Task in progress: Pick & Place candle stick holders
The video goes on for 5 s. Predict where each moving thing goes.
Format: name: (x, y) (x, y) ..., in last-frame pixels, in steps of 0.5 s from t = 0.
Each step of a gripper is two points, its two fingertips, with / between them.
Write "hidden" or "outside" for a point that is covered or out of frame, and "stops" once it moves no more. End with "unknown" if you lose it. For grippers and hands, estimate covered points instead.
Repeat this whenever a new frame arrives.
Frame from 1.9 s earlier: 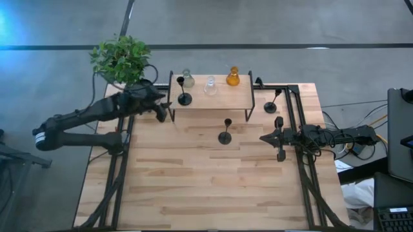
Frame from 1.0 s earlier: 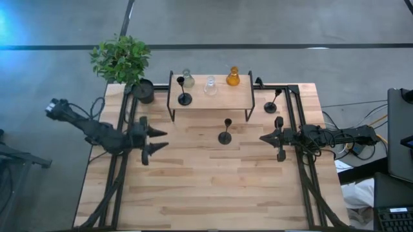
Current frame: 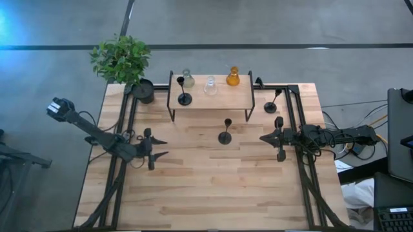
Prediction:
robot's left gripper: (168, 143)/(169, 152) (167, 144)/(168, 152) (167, 144)/(168, 152) (166, 143)/(167, 151) (162, 142)/(161, 151) (163, 127)/(163, 136) (161, 121)/(163, 129) stops
robot's right gripper: (259, 138)/(259, 138) (259, 138)/(259, 138) (259, 138)/(259, 138) (259, 138)/(259, 138) (259, 138)/(259, 138) (259, 138)/(259, 138) (259, 138)/(259, 138) (260, 134)/(260, 134) (277, 108)/(277, 108) (273, 115)/(280, 111) (271, 117)/(277, 115)

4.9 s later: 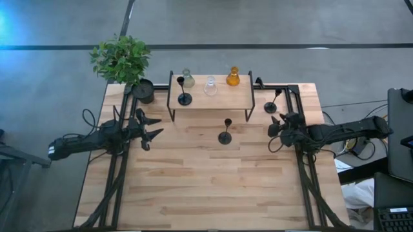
black candlestick holder: (272, 102) (272, 102) (272, 102) (272, 102) (272, 102) (272, 102) (272, 102) (275, 99) (278, 96) (286, 88) (285, 81)
robot's right gripper: (272, 116)/(279, 114) (271, 114)/(277, 111) (273, 109)/(280, 107) (269, 106)/(279, 104) (269, 103)/(277, 102) (269, 99)/(275, 99) (271, 99)/(272, 99) (272, 96)/(272, 96) (275, 93)/(276, 93) (289, 85)/(289, 85) (289, 79)/(289, 79)

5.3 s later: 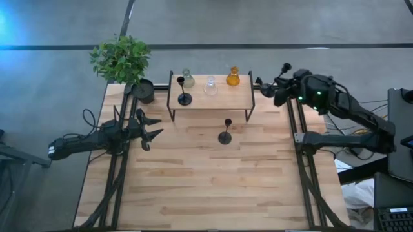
black candlestick holder: (275, 81) (251, 84) (246, 85) (240, 85) (237, 87) (235, 89) stops
robot's right gripper: (276, 79)/(276, 79) (252, 83)/(252, 83) (241, 84)/(241, 84) (237, 80)/(238, 80) (237, 84)/(237, 84) (235, 87)/(235, 87) (235, 89)/(235, 89) (234, 89)/(234, 89) (235, 89)/(235, 88) (234, 90)/(236, 88) (232, 93)/(239, 87)

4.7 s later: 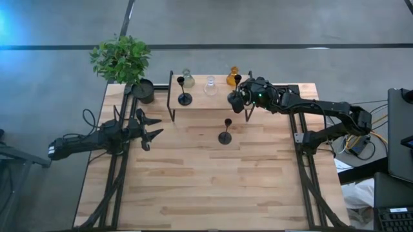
robot's right gripper: (233, 91)/(237, 88) (232, 94)/(240, 87) (241, 94)/(250, 86) (263, 126)/(266, 119) (252, 157)/(255, 148) (241, 154)/(246, 147) (229, 146)/(236, 140) (224, 138)/(231, 132) (222, 132)/(227, 128) (224, 129)/(224, 129) (226, 121)/(226, 121)

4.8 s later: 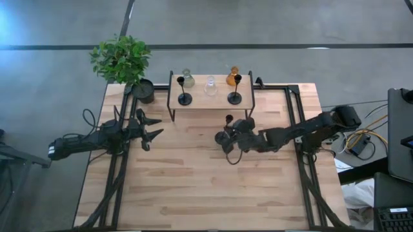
black candlestick holder: (224, 131) (220, 121) (215, 111) (211, 101) (210, 95) (211, 99) (234, 123) (221, 117) (208, 111) (201, 105) (204, 101)
robot's right gripper: (224, 128)/(224, 127) (227, 107)/(227, 107) (217, 104)/(217, 103) (210, 98)/(210, 98) (209, 92)/(209, 92) (210, 96)/(210, 96) (232, 118)/(232, 118) (230, 144)/(230, 143) (199, 113)/(199, 113) (202, 100)/(202, 100) (207, 93)/(207, 93)

